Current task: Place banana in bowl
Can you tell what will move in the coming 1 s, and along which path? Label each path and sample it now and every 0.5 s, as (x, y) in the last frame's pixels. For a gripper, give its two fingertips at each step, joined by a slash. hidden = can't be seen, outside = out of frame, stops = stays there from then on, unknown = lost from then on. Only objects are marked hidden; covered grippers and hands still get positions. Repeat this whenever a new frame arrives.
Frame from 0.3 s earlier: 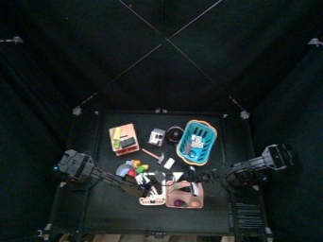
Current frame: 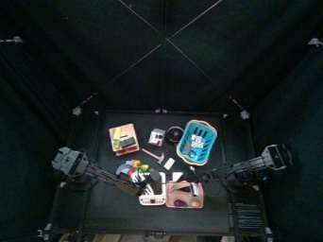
robot's left gripper: (145, 178)/(151, 187) (126, 167)/(131, 175) (123, 163)/(128, 171)

